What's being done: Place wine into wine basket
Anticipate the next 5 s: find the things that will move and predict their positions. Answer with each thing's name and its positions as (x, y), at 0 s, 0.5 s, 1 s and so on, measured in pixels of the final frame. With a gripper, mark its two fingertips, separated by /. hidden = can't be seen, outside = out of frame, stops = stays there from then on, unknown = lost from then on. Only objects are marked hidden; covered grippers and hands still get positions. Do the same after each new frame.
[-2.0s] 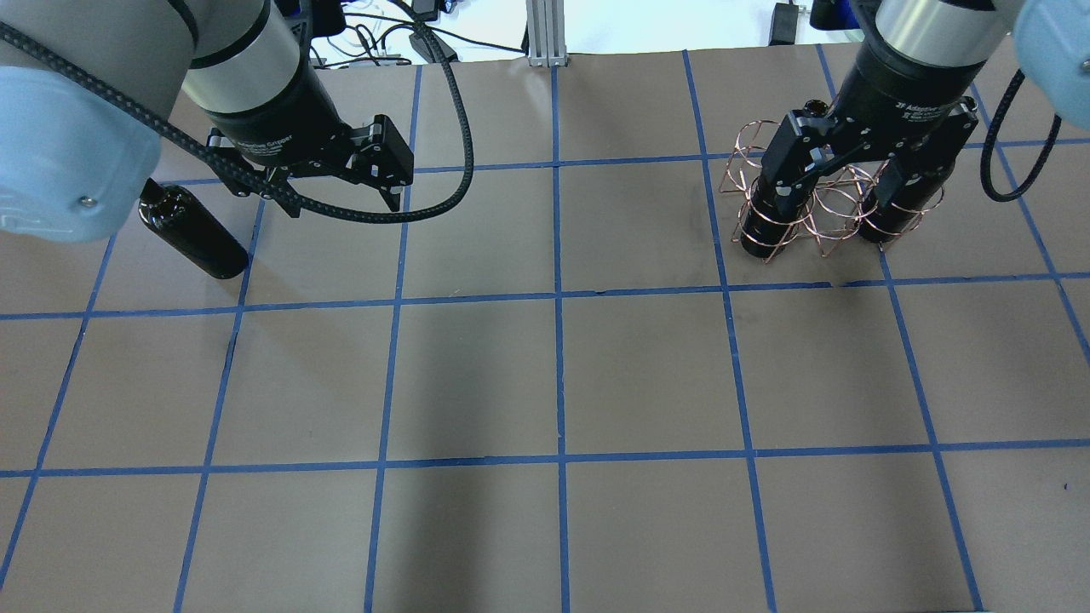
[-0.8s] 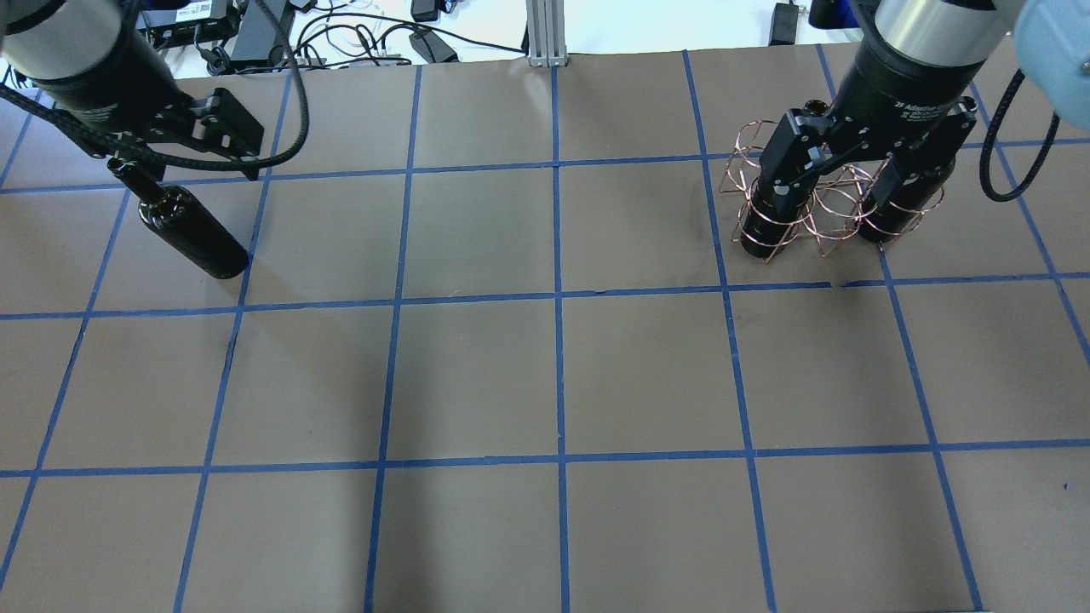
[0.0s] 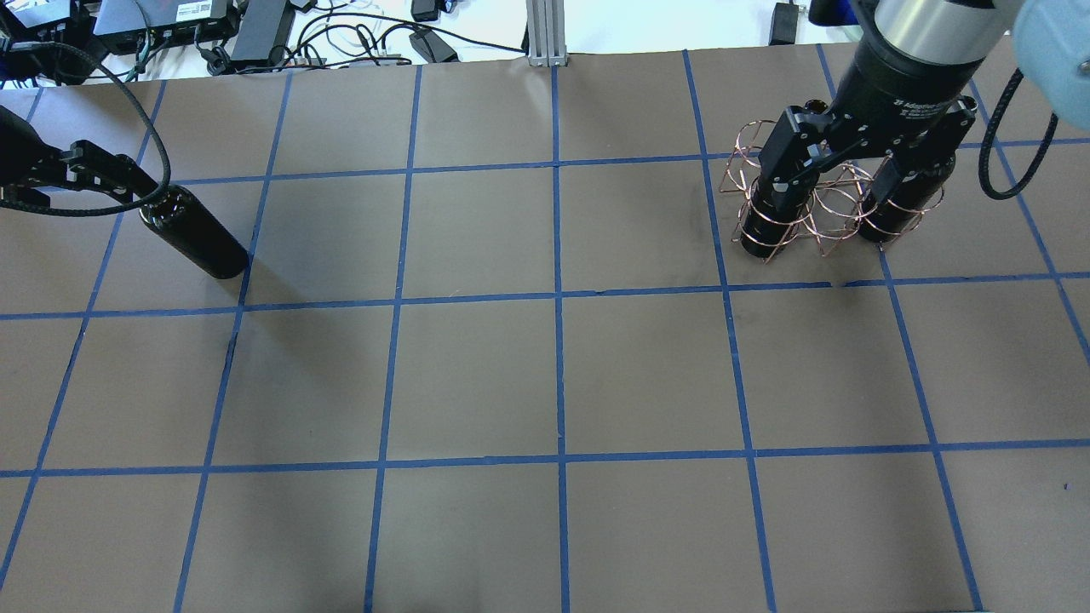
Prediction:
dark wine bottle: (191, 228) (191, 228) (191, 228) (191, 228) (199, 220) (247, 230) (336, 262) (434, 305) (486, 329) (513, 339) (529, 349)
robot's left gripper: (48, 205)/(125, 197) (74, 191)/(144, 183) (92, 187)/(154, 181) (126, 183)/(157, 180) (134, 179)/(157, 176) (180, 168)/(205, 164) (291, 213)/(318, 208) (397, 257)/(425, 250) (457, 293)/(483, 280) (481, 311)/(505, 295) (497, 320)/(519, 303)
robot's right gripper: (781, 204)/(872, 197) (782, 203)/(874, 195) (782, 202)/(873, 195) (780, 203)/(871, 196) (780, 205)/(870, 198) (779, 201)/(870, 194) (782, 178)/(873, 171) (781, 179)/(871, 172) (791, 183)/(881, 175) stops

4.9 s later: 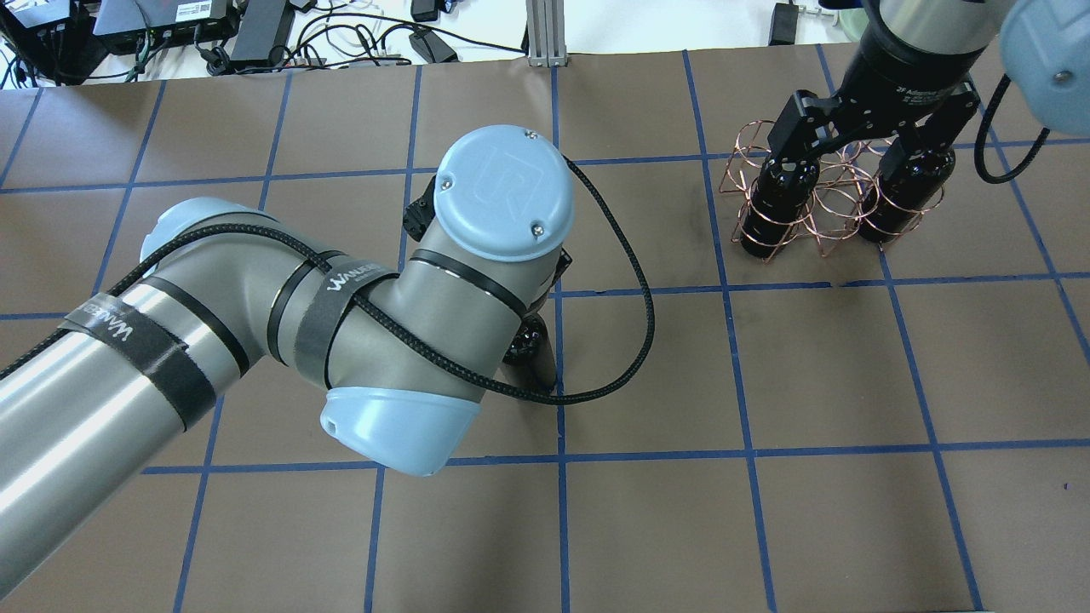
robot's left gripper: (495, 319)/(517, 302) (502, 325)/(523, 308) (488, 330)/(536, 294) (454, 274)/(523, 228) (345, 203)/(428, 174) (280, 188)/(368, 175) (243, 196)/(332, 196) (238, 197)/(325, 195) (244, 217)/(330, 213) (247, 223)/(332, 219) (250, 234)/(335, 231)
robot's right gripper: (791, 181)/(881, 173) (793, 184)/(883, 175) (793, 183)/(884, 175) (794, 178)/(885, 169) (776, 172)/(865, 163) (650, 202)/(737, 194) (544, 263)/(630, 255) (493, 304)/(575, 298) (497, 327)/(572, 321) (498, 335)/(565, 331) (502, 335)/(555, 331)

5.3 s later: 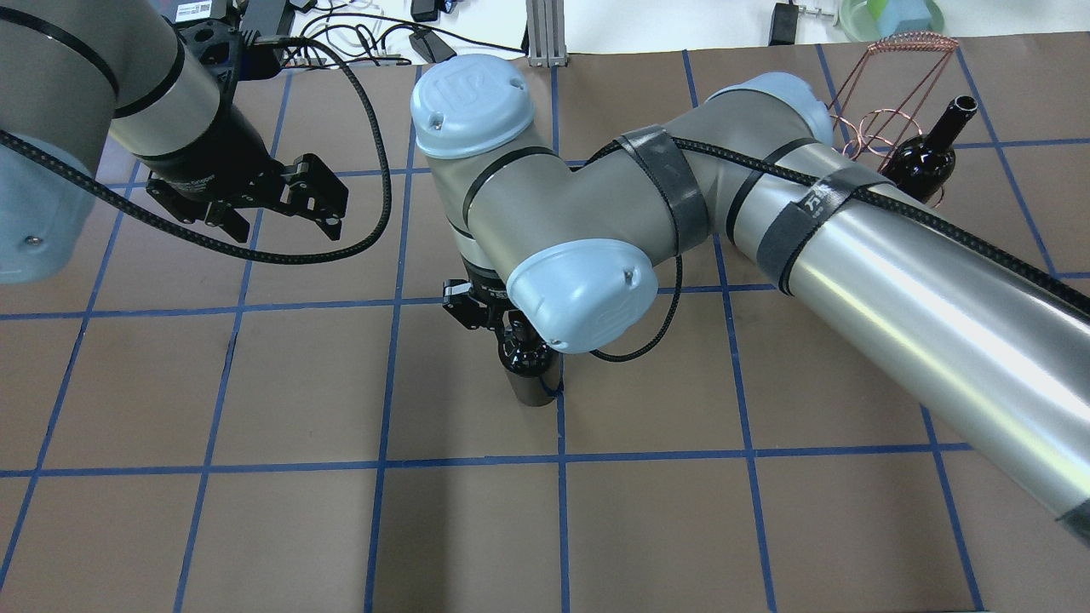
dark wine bottle: (530, 354) (528, 349) (548, 323) (673, 263) (859, 213) (937, 171) (939, 152) (917, 142) (895, 132) (882, 136) (877, 147)
robot's right gripper: (505, 335)/(552, 332) (513, 338)/(540, 336) (522, 304)/(551, 302) (657, 223)/(690, 218) (871, 173)/(906, 161) (995, 125)/(1028, 110) (973, 93)/(1003, 80) (948, 80)/(976, 67) (925, 81)/(952, 68) (910, 95)/(935, 83) (904, 107)/(928, 96)

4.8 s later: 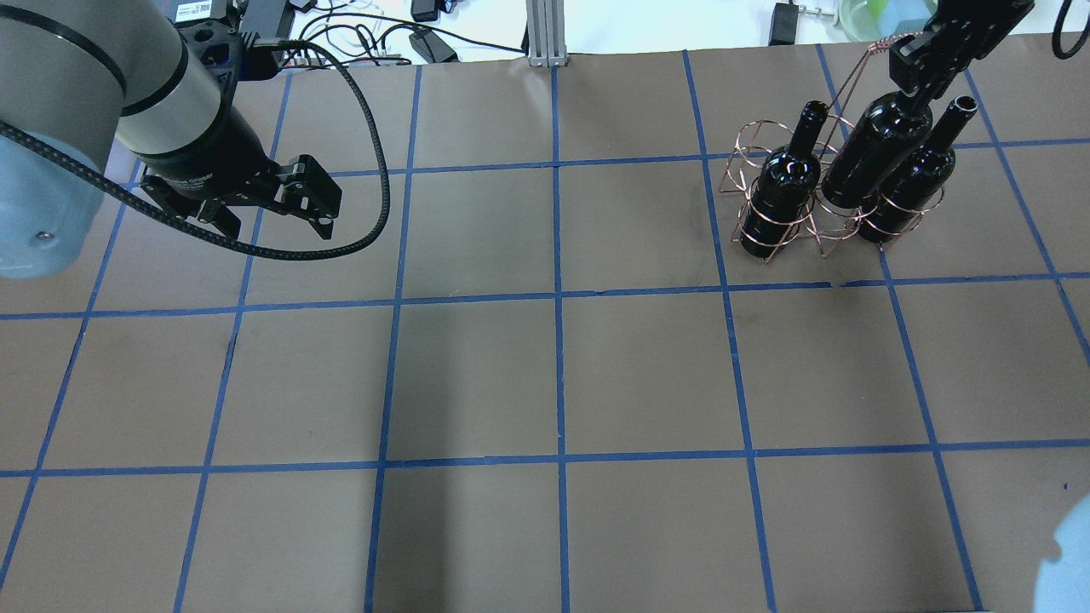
dark wine bottle: (879, 143) (874, 151) (870, 160) (864, 170) (862, 173) (858, 177) (851, 184) (849, 189) stops
robot's right gripper: (908, 102)/(933, 91) (901, 112)/(925, 100) (895, 120)/(917, 108) (889, 131)/(911, 119) (887, 132)/(908, 121) (883, 136)/(904, 125) (876, 150)/(897, 139) (874, 156)/(894, 145) (876, 150)/(914, 130) (896, 135)/(974, 105) (839, 135)/(937, 122)

